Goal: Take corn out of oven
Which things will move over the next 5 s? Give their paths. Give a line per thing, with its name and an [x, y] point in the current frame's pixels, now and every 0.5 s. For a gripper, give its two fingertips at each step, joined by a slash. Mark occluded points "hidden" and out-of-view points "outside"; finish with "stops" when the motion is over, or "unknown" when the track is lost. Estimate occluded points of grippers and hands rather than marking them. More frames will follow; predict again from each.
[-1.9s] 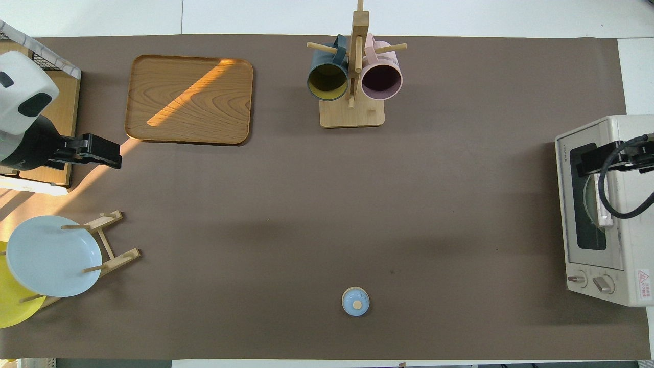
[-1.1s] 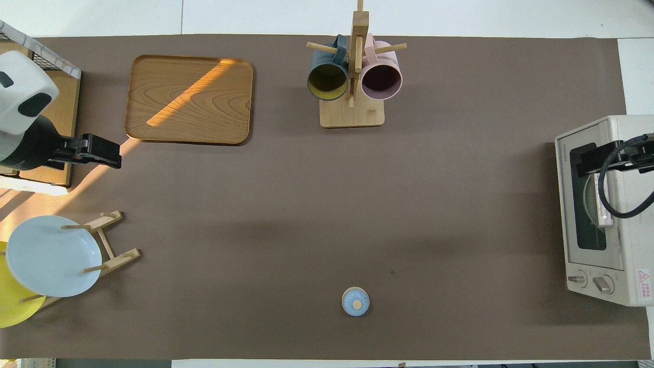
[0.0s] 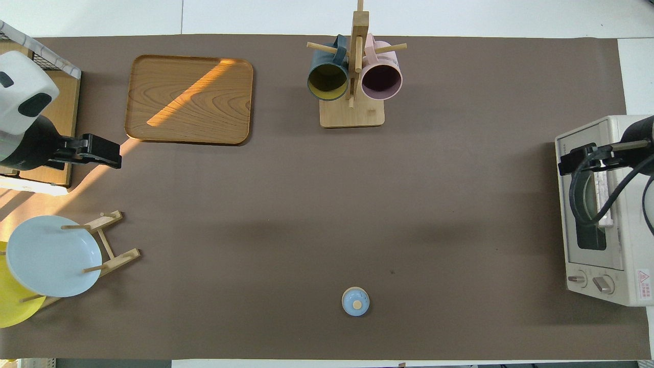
toaster oven door: [591, 194] [591, 194] [591, 194] [591, 194] [591, 194] [590, 194] [573, 196] [554, 198] [540, 199] [532, 200] [530, 200]
robot's right gripper: [607, 164]/[563, 170] [587, 188]/[585, 188] [599, 194]/[599, 194] [602, 194]/[601, 194] [602, 194]/[602, 194] [600, 194]/[600, 194] [575, 194]/[575, 194] [526, 196]/[526, 196] [506, 197]/[506, 197] [492, 199]/[492, 199] [492, 195]/[482, 195]

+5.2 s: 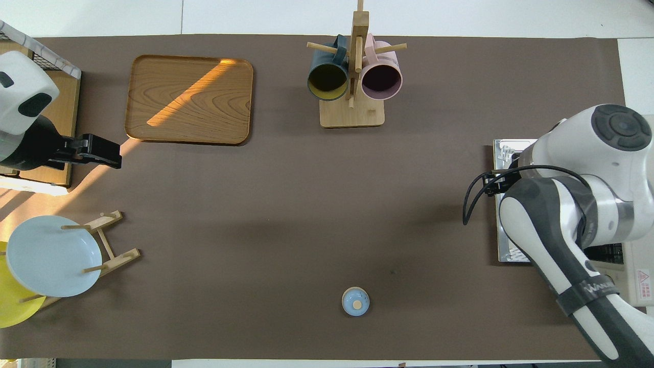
light green plate: hidden hidden [580, 196] [565, 192] [543, 187] hidden [368, 196] hidden [354, 201] stops
yellow corn cob: hidden hidden [576, 195] [562, 192] [541, 187] hidden [370, 198] hidden [355, 201] stops
robot's left gripper: [115, 160]/[61, 162] [115, 160]/[61, 162] [115, 160]/[61, 162] [115, 160]/[61, 162] [115, 160]/[61, 162] [115, 160]/[61, 162] [115, 160]/[61, 162] [115, 160]/[61, 162] [143, 155]/[90, 157] [275, 170]/[230, 171] [357, 190]/[318, 192]
robot's right gripper: [504, 192]/[488, 192] [550, 200]/[530, 198] [546, 201]/[531, 202] [545, 203]/[544, 203] [499, 196]/[498, 196] [407, 190]/[406, 190] [329, 194]/[328, 194] [325, 187]/[315, 184] [405, 169]/[386, 167] [461, 189]/[444, 187] [482, 197]/[481, 197]

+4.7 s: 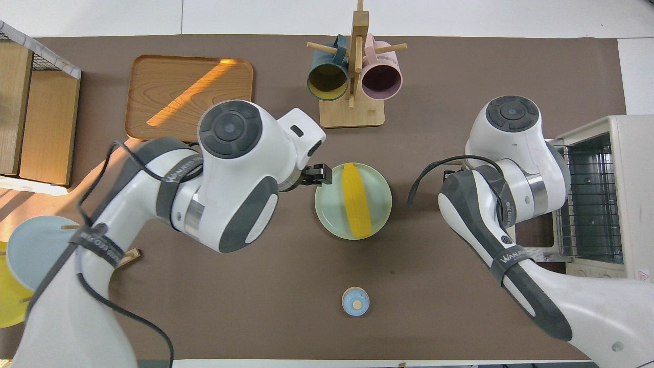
toaster oven door: [530, 200] [530, 200] [531, 200] [541, 199] [565, 197] [590, 194] stops
yellow corn cob: [355, 201] [355, 201] [356, 201] [341, 188] [278, 152] [184, 113] [187, 99] [188, 94] stops
robot's left gripper: [316, 178]/[274, 178] [365, 191]/[328, 194] [371, 192]/[336, 196] [362, 187]/[341, 190] [286, 139]/[263, 145] [192, 106]/[171, 111] [196, 90]/[177, 93] [199, 87]/[175, 88] [172, 73]/[133, 76] [97, 107]/[44, 110] [87, 167]/[30, 171]
robot's right gripper: [474, 193]/[460, 192] [488, 198]/[487, 198] [491, 199]/[491, 199] [499, 198]/[499, 198] [554, 193]/[553, 194] [607, 192]/[606, 192] [619, 186]/[595, 189] outside/[610, 172] [649, 168]/[594, 169] [645, 166]/[590, 168] [643, 165]/[588, 168]

